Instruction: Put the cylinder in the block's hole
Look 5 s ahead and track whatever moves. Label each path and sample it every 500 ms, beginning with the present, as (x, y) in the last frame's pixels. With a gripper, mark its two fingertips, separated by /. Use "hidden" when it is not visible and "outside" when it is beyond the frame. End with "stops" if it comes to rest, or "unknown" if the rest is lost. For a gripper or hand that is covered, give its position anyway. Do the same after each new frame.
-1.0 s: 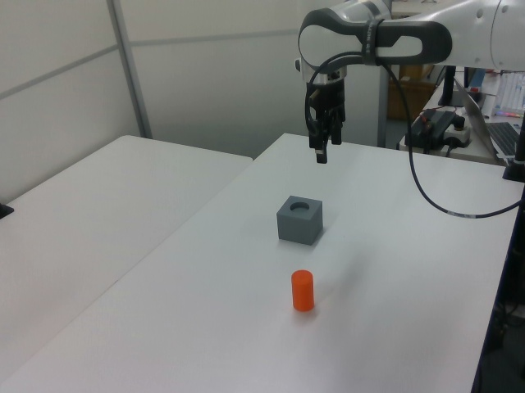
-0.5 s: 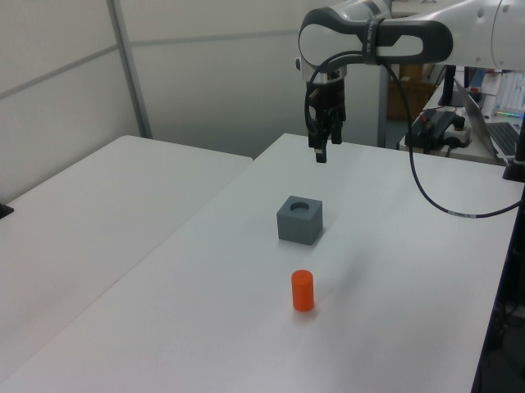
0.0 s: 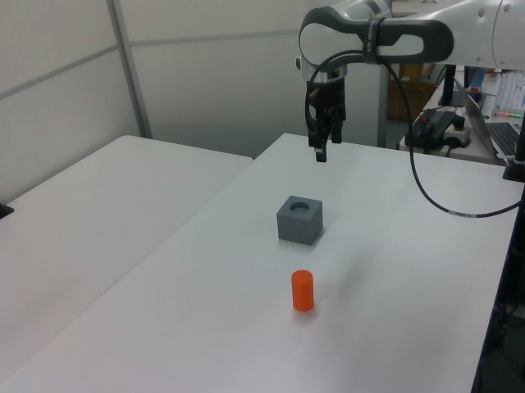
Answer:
orange cylinder: (303, 291) (303, 291) (303, 291) (303, 291) (303, 291) (298, 286) (294, 233) (297, 191) (300, 188) (305, 189) (305, 191)
gripper: (336, 143)/(322, 161) (340, 158)/(330, 177) (325, 217)/(323, 242) (309, 260)/(309, 287) (309, 270)/(311, 294) (302, 276)/(303, 291) (292, 221)/(288, 235) (308, 177)/(301, 188) (305, 178)/(298, 188) (312, 179)/(304, 189) (312, 181)/(304, 191)

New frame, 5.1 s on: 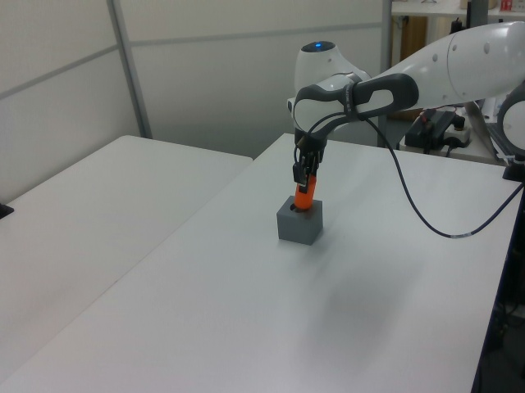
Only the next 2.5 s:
gripper: (311, 181)/(304, 191) (309, 184)/(301, 194) (308, 188)/(300, 200) (323, 160)/(309, 178) (328, 154)/(314, 171) (329, 154)/(315, 171)

